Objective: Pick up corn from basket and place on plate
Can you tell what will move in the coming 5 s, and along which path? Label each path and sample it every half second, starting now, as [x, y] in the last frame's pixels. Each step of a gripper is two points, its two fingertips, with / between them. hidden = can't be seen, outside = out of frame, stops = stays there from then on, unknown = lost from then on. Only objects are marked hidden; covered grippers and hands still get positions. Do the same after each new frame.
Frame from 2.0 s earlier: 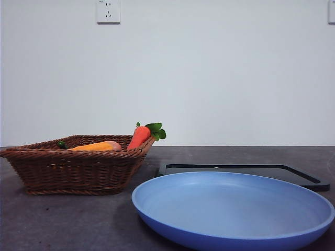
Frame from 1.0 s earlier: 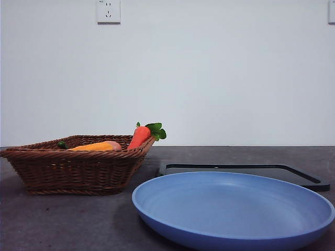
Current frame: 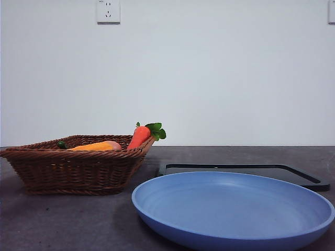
blue plate: [233, 210] [233, 210] [233, 210] [229, 202] [229, 110] [231, 72] [231, 72] [231, 72] [240, 101] [216, 129] [199, 117]
orange-yellow corn cob: [88, 153] [88, 153] [88, 153] [88, 153] [88, 153] [88, 153] [88, 153] [88, 153] [97, 102] [162, 55] [175, 90]
left gripper: outside outside outside [0, 47]/[4, 35] [26, 87]/[58, 74] [73, 125]/[104, 125] [84, 152]/[110, 154] [85, 154]/[105, 156] [93, 100]/[121, 105] [150, 53]/[194, 52] [173, 87]/[209, 92]
right gripper: outside [292, 167]/[322, 180] [289, 193]/[302, 199] [284, 185]/[292, 190] [284, 103]/[291, 108] [290, 69]/[296, 75] [290, 69]/[296, 75] [290, 69]/[296, 75] [297, 89]/[302, 95] [271, 122]/[277, 125] [257, 116]/[262, 120]

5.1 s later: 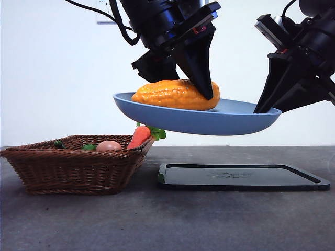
blue plate: [197, 115] [195, 111] [204, 118] [233, 128] [231, 158] [231, 165] stops
orange-yellow corn cob: [176, 96] [182, 94] [234, 104] [259, 118] [251, 150] [251, 159] [247, 160] stops
left gripper: [175, 93]/[210, 99] [172, 86]/[212, 95] [180, 63]/[211, 46] [151, 26]/[179, 7] [150, 26]/[178, 7] [150, 26]/[178, 6] [148, 27]/[175, 8] [148, 24]/[168, 11] [161, 12]/[165, 9] outside [112, 35]/[115, 31]
right gripper: [256, 114]/[261, 119] [256, 110]/[262, 116] [270, 114]/[275, 119] [290, 121]/[295, 126] [280, 151]/[286, 155] [279, 156]/[286, 160] [284, 122]/[302, 131] [301, 15]/[317, 26] outside [306, 45]/[310, 51] [291, 62]/[294, 67]

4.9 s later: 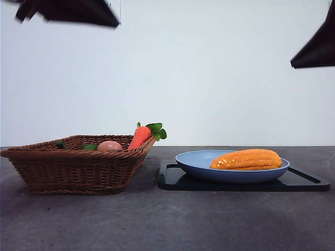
left gripper: [116, 27]/[119, 24] [103, 52]/[105, 49] [100, 52]/[103, 48] [45, 48]/[47, 44] outside outside outside outside outside outside outside

